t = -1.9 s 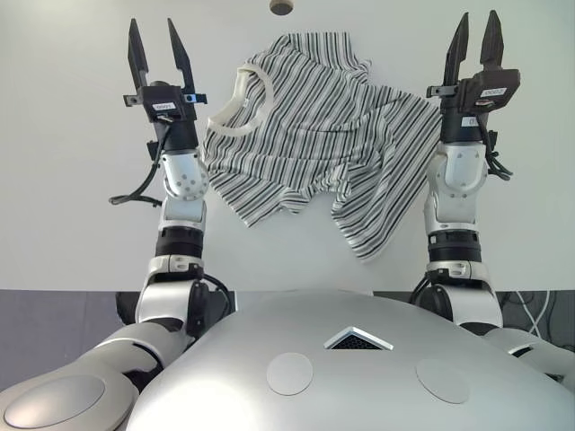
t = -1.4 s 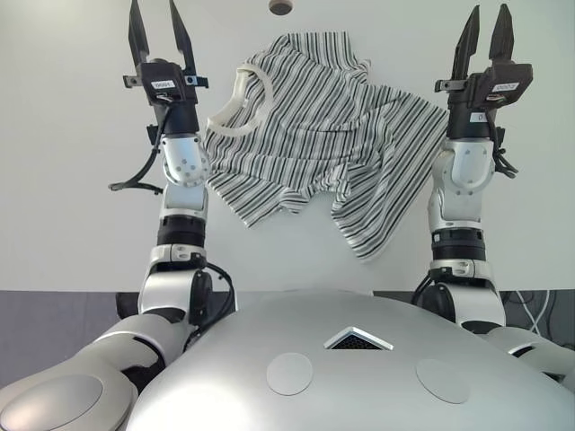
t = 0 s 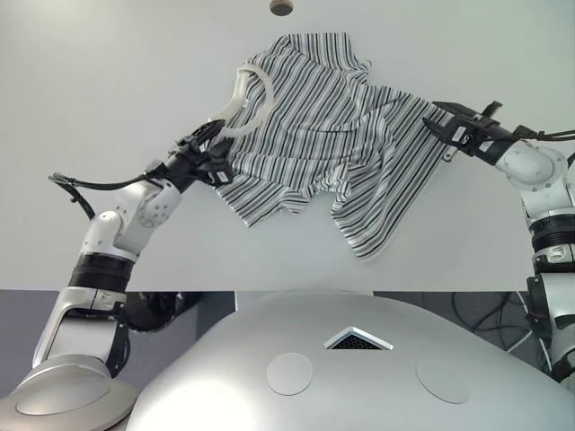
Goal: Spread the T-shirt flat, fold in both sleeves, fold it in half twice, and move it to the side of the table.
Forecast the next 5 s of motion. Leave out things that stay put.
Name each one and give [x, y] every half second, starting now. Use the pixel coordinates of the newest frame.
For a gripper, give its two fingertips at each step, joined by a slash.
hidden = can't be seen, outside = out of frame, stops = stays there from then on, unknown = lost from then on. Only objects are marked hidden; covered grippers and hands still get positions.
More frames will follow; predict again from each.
striped T-shirt: [318, 138] [313, 138] [305, 145] [305, 145] [305, 145] [305, 145] [293, 147] [252, 148] [253, 148] [257, 147] [258, 147]
left gripper: [225, 120]/[234, 138] [202, 104]/[207, 122] [190, 68]/[198, 87] [180, 16]/[203, 35] [236, 94]/[252, 116] [253, 147]/[263, 169] [204, 158]/[213, 177] [139, 100]/[151, 123] [126, 5]/[165, 31] [79, 0]/[153, 1] [111, 0]/[165, 6]
right gripper: [422, 119]/[432, 102] [411, 140]/[417, 123] [393, 158]/[397, 141] [399, 47]/[414, 21] [363, 59]/[371, 39] [338, 64]/[343, 46] [336, 54]/[340, 35] [314, 40]/[318, 25] [300, 72]/[304, 56] [346, 81]/[351, 62] [386, 80]/[392, 61]

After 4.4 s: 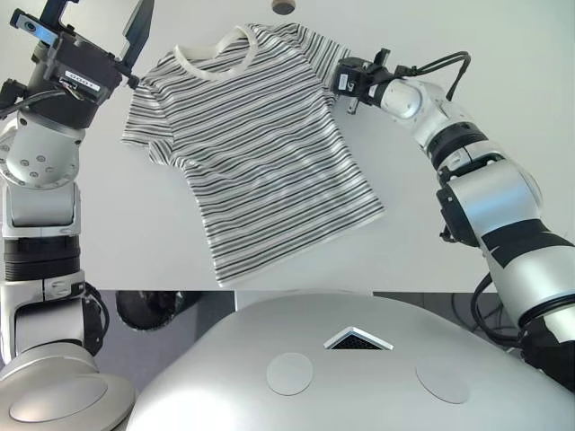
striped T-shirt: [257, 147] [258, 147] [258, 147] [259, 147] [287, 138] [306, 133] [308, 135] [309, 147] [311, 164] [314, 175] [317, 177]
left gripper: [72, 0]/[151, 0] [110, 0]/[164, 6] [117, 0]/[171, 6] [126, 0]/[176, 11] [144, 0]/[187, 22] [176, 44]/[207, 72] [213, 118]/[231, 145] [232, 172]/[241, 198] [239, 213]/[242, 238] [238, 226]/[238, 246] [228, 194]/[227, 208]
right gripper: [333, 80]/[339, 62] [395, 84]/[402, 65] [350, 66]/[355, 47] [326, 66]/[331, 50] [358, 75]/[364, 61] [375, 109]/[381, 92] [363, 162]/[369, 141] [369, 202]/[374, 180] [388, 233]/[391, 213] [411, 228]/[415, 209] [439, 171]/[451, 151]

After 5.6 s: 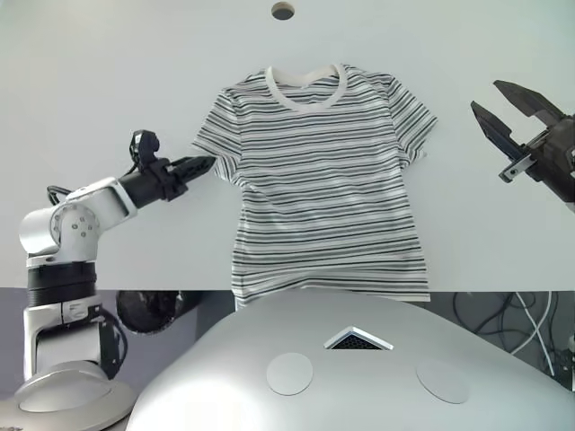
left gripper: [216, 157]/[214, 163] [194, 133]/[194, 139] [200, 136]/[200, 142] [208, 142]/[207, 147] [230, 130]/[228, 136] [247, 123]/[246, 129] [261, 119]/[260, 125] [299, 104]/[296, 111] [209, 122]/[218, 139] [200, 137]/[210, 156] [220, 149]/[228, 168]
right gripper: [472, 101]/[494, 82] [468, 107]/[490, 87] [465, 110]/[487, 90] [467, 111]/[488, 92] [455, 116]/[474, 97] [442, 124]/[460, 105] [429, 134]/[446, 116] [417, 147]/[431, 128] [465, 126]/[482, 112] [463, 124]/[479, 113] [445, 128]/[457, 120]

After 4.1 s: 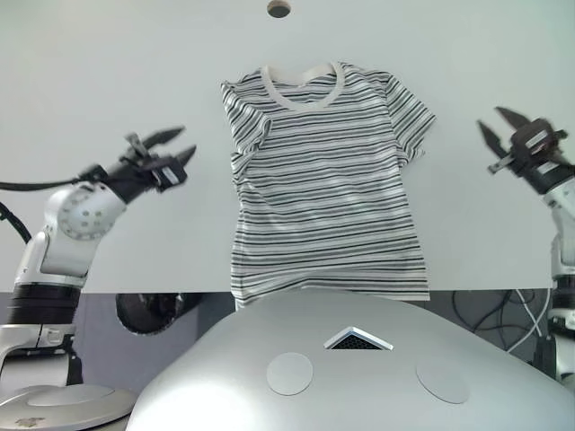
left gripper: [184, 127]/[196, 146] [204, 140]/[214, 158] [224, 152]/[232, 171] [236, 160]/[243, 178] [237, 164]/[246, 180] [237, 164]/[246, 181] [238, 163]/[247, 180] [239, 163]/[248, 180] [241, 163]/[249, 180] stops
right gripper: [477, 120]/[496, 107] [459, 124]/[474, 114] [441, 129]/[452, 121] [430, 130]/[438, 123] [430, 126]/[435, 116] [432, 126]/[441, 119] [431, 123]/[440, 117] [429, 119]/[438, 114] [427, 115]/[435, 110] [423, 113]/[431, 109] [401, 120]/[409, 113]

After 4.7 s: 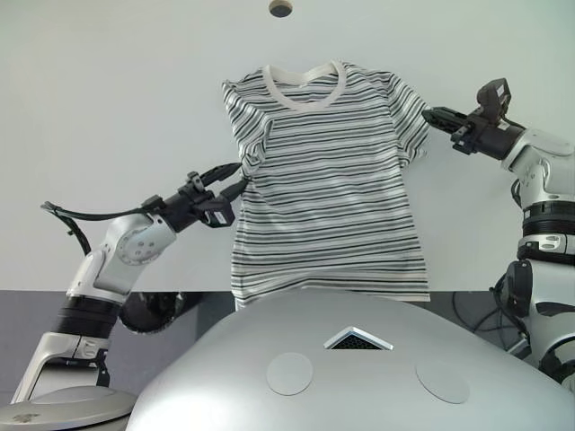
left gripper: [242, 163]/[250, 180] [247, 163]/[254, 180] [253, 163]/[259, 180] [256, 162]/[262, 180] [253, 161]/[258, 179] [249, 169]/[256, 187] [241, 172]/[248, 189] [206, 171]/[212, 188] [213, 146]/[220, 163] [220, 121]/[229, 139] [228, 103]/[236, 121]
right gripper: [421, 113]/[429, 109] [388, 125]/[396, 116] [355, 138]/[363, 123] [346, 147]/[354, 130] [412, 143]/[423, 132] [390, 144]/[399, 130] [391, 156]/[401, 141] [473, 163]/[486, 148] [420, 146]/[432, 130] [368, 128]/[378, 111] [336, 114]/[344, 96]

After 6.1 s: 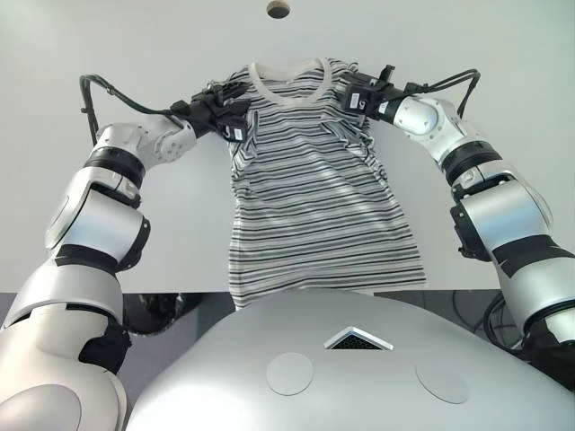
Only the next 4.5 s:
striped T-shirt: [313, 181] [305, 174] stops
left gripper: [250, 84]/[251, 102] [248, 66]/[252, 71] [243, 0]/[257, 18] [211, 232]/[208, 237] [226, 268]/[221, 273] [241, 265]/[234, 273] [190, 213]/[199, 231] [178, 311]/[178, 319] [207, 285]/[212, 296] [225, 270]/[232, 283]
right gripper: [336, 92]/[341, 75] [342, 78]/[348, 62] [414, 52]/[435, 32] [458, 154]/[472, 134] [451, 153]/[464, 133] [447, 145]/[462, 124] [453, 192]/[464, 176] [487, 224]/[496, 210] [471, 226]/[479, 211] [461, 227]/[469, 212]

